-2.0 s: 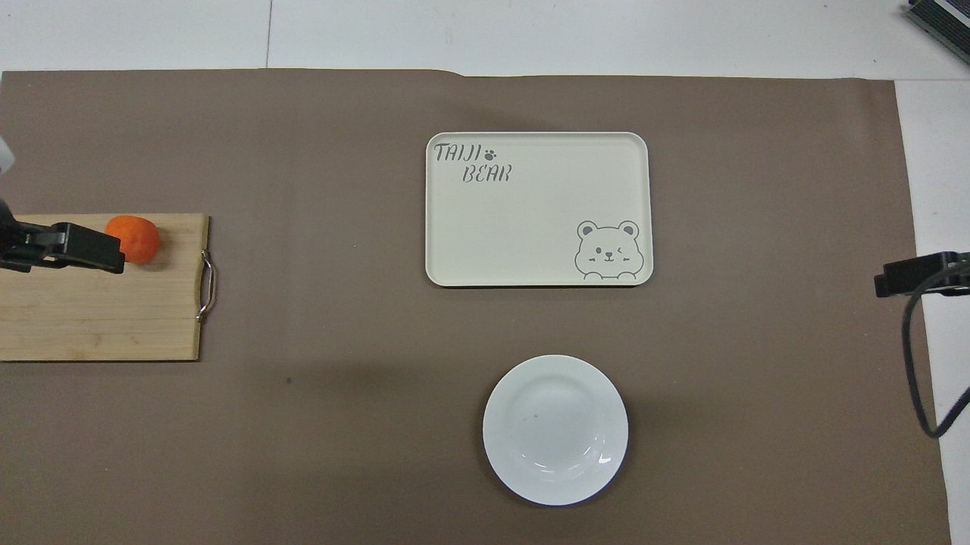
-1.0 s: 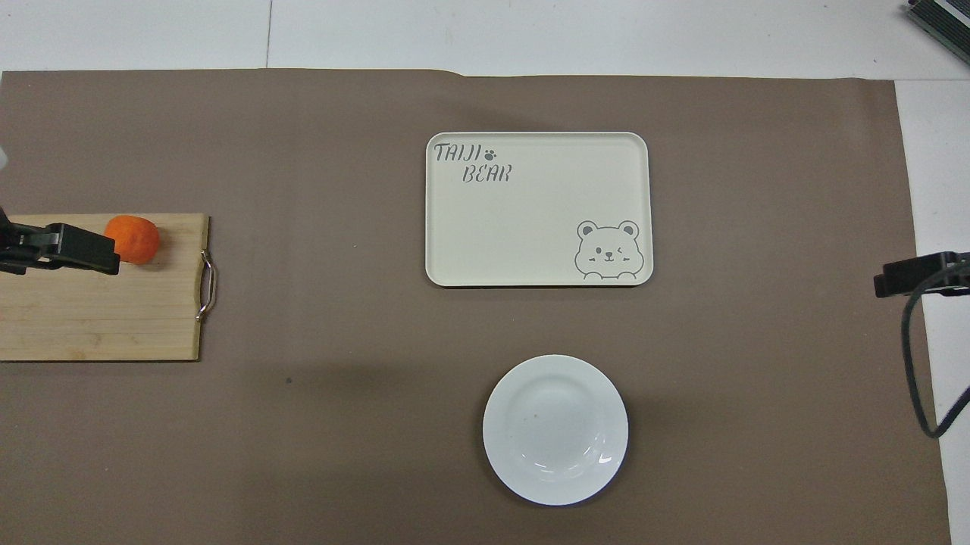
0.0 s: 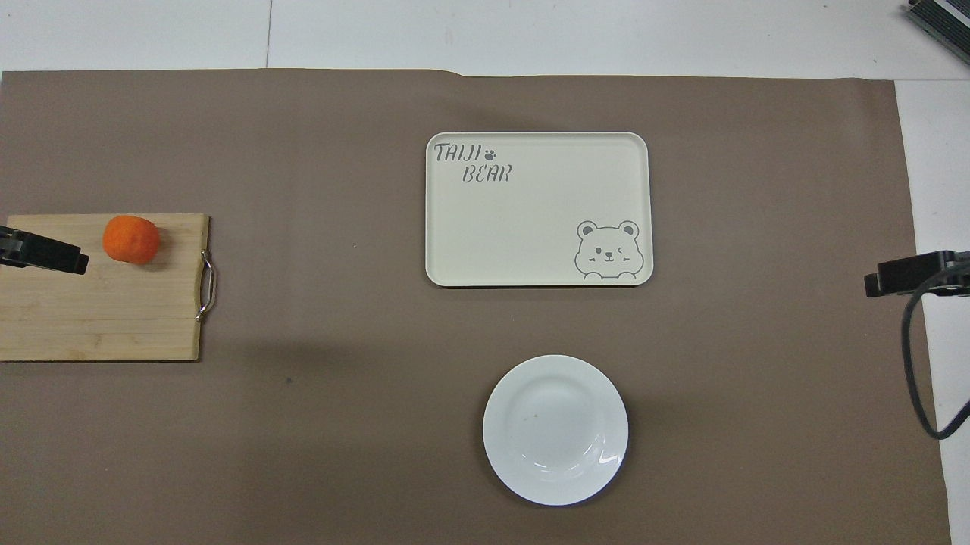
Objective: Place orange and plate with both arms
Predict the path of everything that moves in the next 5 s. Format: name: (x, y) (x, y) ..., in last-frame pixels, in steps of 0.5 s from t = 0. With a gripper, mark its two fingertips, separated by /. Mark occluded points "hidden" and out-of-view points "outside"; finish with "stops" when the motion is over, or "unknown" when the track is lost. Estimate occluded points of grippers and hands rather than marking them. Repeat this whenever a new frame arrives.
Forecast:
orange: (132, 239) (132, 239) (132, 239) (132, 239) (132, 239) (121, 233) (82, 220) (67, 232) (100, 250) (218, 273) (314, 303)
robot's left gripper: (77, 263)/outside (73, 256)/(5, 238) (102, 241)/(40, 225) (134, 234)/(78, 219) (153, 247)/(102, 235) (145, 243)/(103, 233) (108, 227)/(56, 225) (108, 242)/(45, 247) (134, 256)/(69, 258) (263, 279)/(200, 280) (393, 323)/(335, 323)
robot's right gripper: (958, 286)/(873, 286) (966, 280)/(878, 280) (968, 274)/(881, 274) stops

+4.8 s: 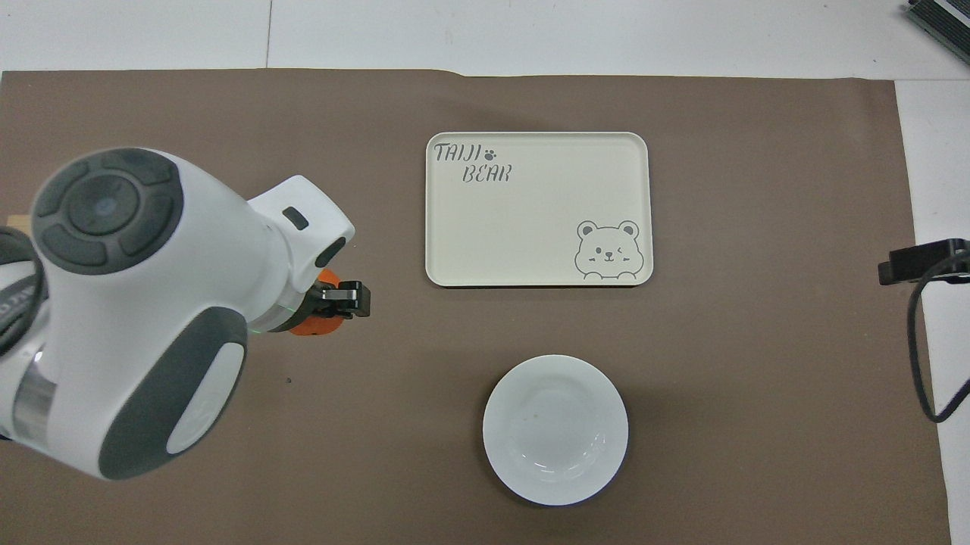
orange: (314, 303) hidden hidden (544, 424) stops
robot's left gripper: (348, 309)/(287, 309) (469, 351)/(416, 352) (553, 405)/(506, 407) (572, 416)/(517, 423) (527, 347)/(466, 361) (401, 267)/(335, 277) (265, 238)/(195, 242) (170, 259)/(93, 255) (139, 275)/(56, 272) (121, 262)/(37, 260) (121, 262)/(37, 260)
robot's right gripper: outside/(887, 274) outside/(887, 275) outside/(887, 276) outside/(887, 276) (961, 275)/(873, 277) (923, 283)/(843, 283) (825, 299)/(764, 302) (712, 336)/(667, 344) (664, 367)/(626, 373) (639, 392)/(606, 398) (629, 406)/(600, 411)

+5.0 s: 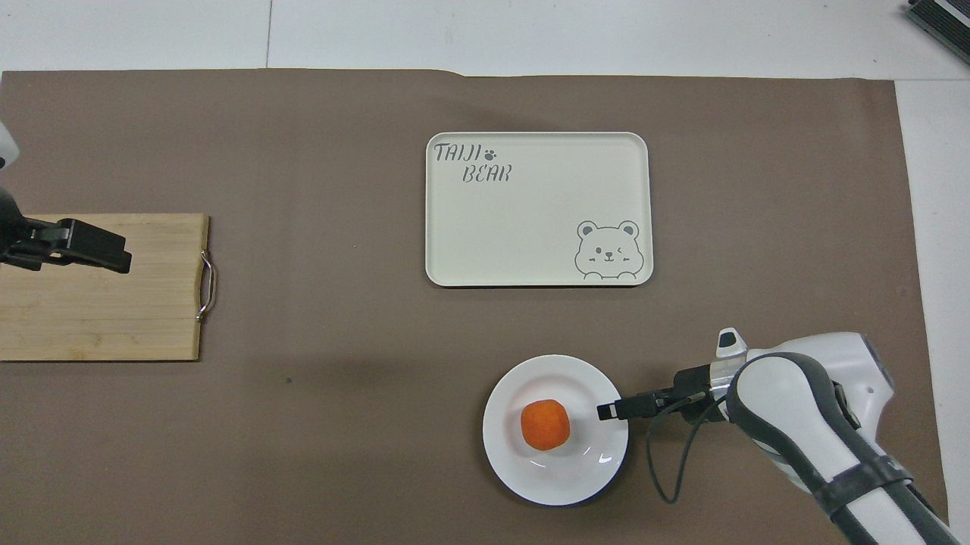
orange: (546, 425) (546, 425) (541, 425) (529, 422) (518, 418) (532, 397) (532, 335) (526, 269) (514, 227) stops
white round plate: (555, 430) (555, 430) (552, 430) (547, 425) (539, 404) (532, 365) (525, 305) (534, 241) (539, 214) stops
robot's right gripper: (629, 407)/(600, 412) (618, 420)/(590, 422) (608, 425)/(589, 426) (597, 425)/(595, 425) (586, 405)/(584, 406) (580, 370)/(579, 370) (573, 311)/(571, 310) (583, 253)/(581, 252) (585, 229)/(584, 227) stops

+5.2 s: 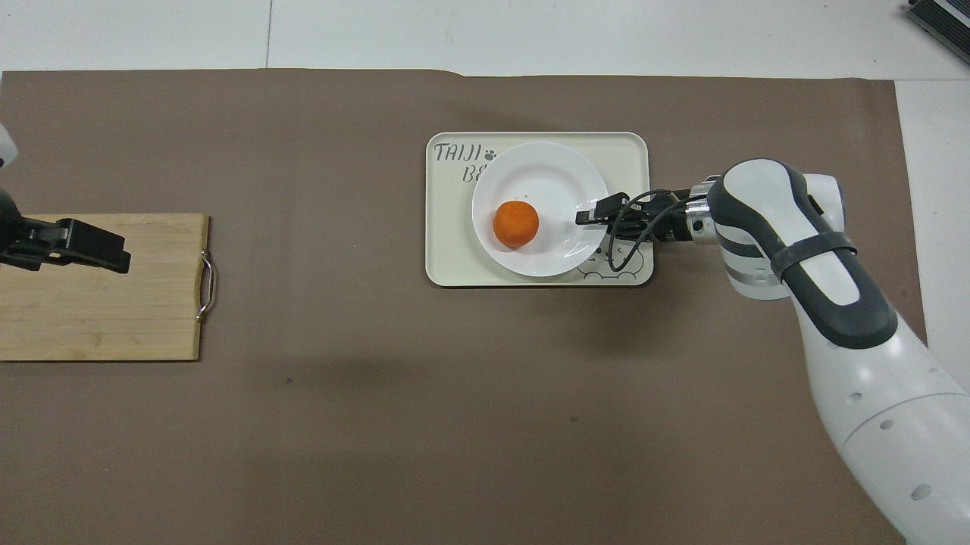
robot's right gripper: (585, 226)/(577, 219) (620, 223)/(591, 206) (679, 215)/(635, 207) (764, 226)/(707, 224) (837, 234)/(772, 231) (906, 250)/(832, 246) outside/(890, 266) outside/(885, 271) outside/(884, 286) stops

